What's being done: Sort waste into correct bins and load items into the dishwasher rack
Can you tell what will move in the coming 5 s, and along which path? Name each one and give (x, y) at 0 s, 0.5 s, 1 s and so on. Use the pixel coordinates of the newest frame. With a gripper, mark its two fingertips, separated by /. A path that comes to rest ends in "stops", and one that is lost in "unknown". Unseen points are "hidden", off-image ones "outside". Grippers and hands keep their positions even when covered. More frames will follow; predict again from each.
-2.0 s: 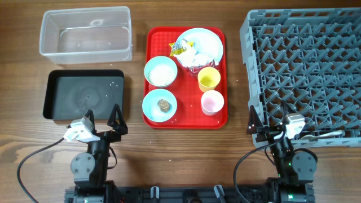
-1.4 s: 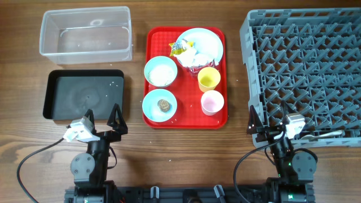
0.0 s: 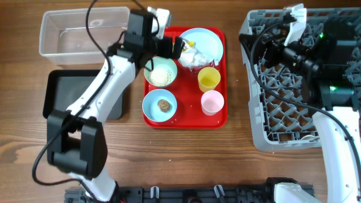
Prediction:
crumpled white napkin: (193, 58) (196, 58) (196, 41) (117, 22) (102, 35) (99, 41) stops
yellow foil wrapper: (181, 48) (181, 48) (182, 50) (182, 51) (182, 51) (185, 50) (163, 35) (111, 27) (93, 51) stops
robot's left gripper: (160, 36)/(185, 43) (183, 51)/(193, 56) (192, 47)/(192, 47) (106, 25)/(106, 25) (112, 18)/(138, 18) (177, 39)/(195, 45) (185, 42)/(185, 42) (81, 23)/(99, 22) (166, 43)/(186, 54) (179, 57)/(191, 71) (191, 67)/(194, 70)
robot's right gripper: (240, 38)/(264, 29) (245, 55)/(270, 53) (246, 56)/(272, 54) (245, 56)/(270, 55) (243, 57)/(268, 58) (243, 61)/(267, 62) stops

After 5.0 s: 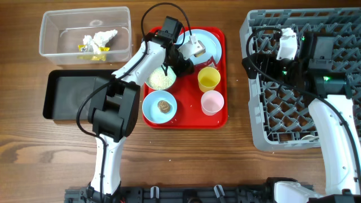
red foil wrapper: (203, 64) (135, 23) (93, 18) (86, 32) stops
light blue bowl: (160, 107) (160, 107) (160, 107) (160, 107) (158, 107) (138, 101) (92, 86) (89, 71) (104, 70) (165, 79) (173, 99)
round brown food scrap: (164, 107) (164, 107) (164, 107) (164, 107) (164, 107) hidden (91, 90) hidden (67, 102) stops
robot's left gripper: (191, 67)/(194, 70) (168, 32)/(168, 32) (87, 31)/(113, 30) (167, 91)/(186, 98) (176, 111)/(177, 112) (148, 86)/(148, 86) (98, 79)/(98, 79) (85, 66)/(85, 66) (88, 64)/(88, 64) (180, 91)/(180, 91) (180, 108)/(192, 117)

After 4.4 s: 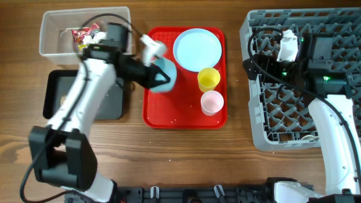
light blue bowl: (163, 75) (171, 95) (175, 102) stops
pale green bowl: hidden (160, 71) (160, 71) (147, 74) (126, 78) (108, 80) (105, 77) (101, 75) (99, 74) (100, 74) hidden
white rice: hidden (160, 75) (160, 76) (147, 78) (125, 81) (106, 85) (102, 90) (97, 95) (95, 98) stops
robot's left gripper: (169, 79)/(169, 79) (186, 109)/(188, 111) (172, 54)/(189, 62) (174, 68)/(176, 69) (171, 69)/(171, 69) (116, 71)/(117, 71) (102, 81)/(102, 81) (92, 69)/(92, 69) (89, 66)/(89, 66) (91, 67)/(91, 67) (166, 53)/(166, 53)

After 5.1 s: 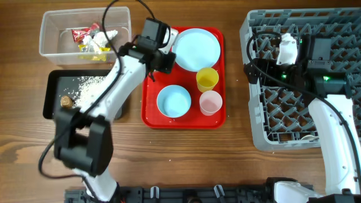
pale green bowl: hidden (164, 70) (164, 70) (164, 70) (164, 70) (163, 69) hidden (291, 15) hidden hidden (261, 33)
robot's left gripper: (167, 59)/(167, 59) (174, 71)/(174, 71) (163, 68)/(186, 78) (91, 54)/(118, 45) stops
robot's right gripper: (245, 68)/(271, 71) (245, 69)/(271, 71) (245, 67)/(271, 69) (177, 49)/(202, 43) (167, 67)/(182, 67) (178, 70)/(178, 70) (261, 10)/(261, 10) (294, 3)/(294, 3) (287, 9)/(287, 9) (261, 20)/outside (224, 15)/outside

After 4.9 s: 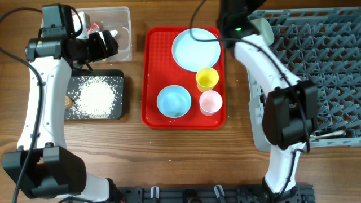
light blue bowl: (174, 101) (174, 101) (174, 101) (174, 101) (173, 106) (209, 85) (287, 33) (323, 12) (318, 20) (316, 22) (316, 18)
robot's right gripper: outside (167, 55)/(189, 43) (169, 121)/(185, 115) (185, 108)/(198, 108) (188, 109)/(191, 109) (187, 94)/(187, 94) (286, 43)/(286, 43) (337, 6)/(337, 6) (325, 12)/(325, 12) (324, 15)/(324, 15) (324, 11)/(324, 11)

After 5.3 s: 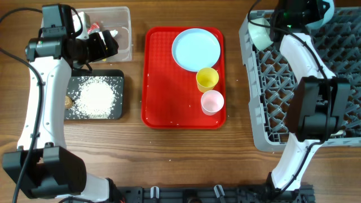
light blue bowl: (319, 12) (315, 21) (305, 27) (296, 33) (290, 34) stops
light blue plate: (196, 50) (196, 50) (196, 50) (196, 50) (196, 50) (196, 50) (196, 50) (197, 52) (196, 55) (193, 56) (191, 58)
robot's right gripper: (330, 5)/(330, 5) (323, 16)/(324, 16) (313, 21)/(317, 19) (289, 24)/(311, 14) outside (202, 37)/(222, 22) (212, 35)/(233, 35) (206, 58)/(216, 61) (209, 58)/(218, 62) (215, 64)/(222, 68) (213, 66)/(213, 66)

